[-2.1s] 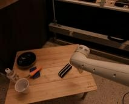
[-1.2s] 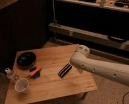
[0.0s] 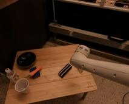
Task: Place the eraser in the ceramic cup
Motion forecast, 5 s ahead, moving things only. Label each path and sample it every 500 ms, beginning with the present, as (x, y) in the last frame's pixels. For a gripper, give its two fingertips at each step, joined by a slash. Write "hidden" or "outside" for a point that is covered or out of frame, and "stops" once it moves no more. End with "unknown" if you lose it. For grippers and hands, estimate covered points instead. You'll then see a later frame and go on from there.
robot's right gripper: (73, 57)/(81, 70) (73, 57)/(81, 70) (73, 57)/(81, 70) (73, 57)/(81, 70) (73, 57)/(81, 70) (76, 57)/(81, 71) (79, 57)/(80, 72) (80, 57)/(79, 72) (82, 56)/(80, 71) (89, 59)/(79, 69) (91, 62)/(77, 68)

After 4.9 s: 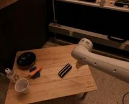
robot's right gripper: (91, 61)/(78, 68) (89, 62)/(76, 69) (90, 63)/(76, 68) (89, 69)/(74, 64) (81, 70)/(66, 62) (74, 67)/(60, 60) (71, 71)/(57, 65) (67, 73)/(54, 68) (67, 76)/(55, 70) (67, 77)/(55, 71) (67, 78)/(58, 73)

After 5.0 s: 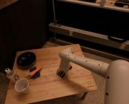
black eraser with white stripes: (65, 71) (64, 69) (62, 65) (56, 62) (53, 62) (51, 63) (46, 66) (37, 70) (24, 74) (13, 76) (2, 79)
robot's right gripper: (67, 78)/(58, 73) (63, 75)/(61, 74) (60, 70)/(59, 70) (56, 69)/(55, 69) (55, 69)/(54, 69) (54, 69)/(54, 70) (50, 74)/(49, 74) (44, 78)/(43, 79) (24, 87)/(23, 88) (3, 95)/(1, 97) (6, 88)/(5, 89)

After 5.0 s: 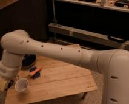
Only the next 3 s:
black eraser with white stripes: (2, 79) (12, 69) (9, 73) (5, 79) (5, 76) stops
robot's right gripper: (6, 88)/(5, 89) (19, 76)/(18, 76) (17, 81)/(16, 82) (11, 86)/(10, 87) (11, 83)/(11, 84) (10, 82)/(10, 83) (11, 81)/(11, 82)

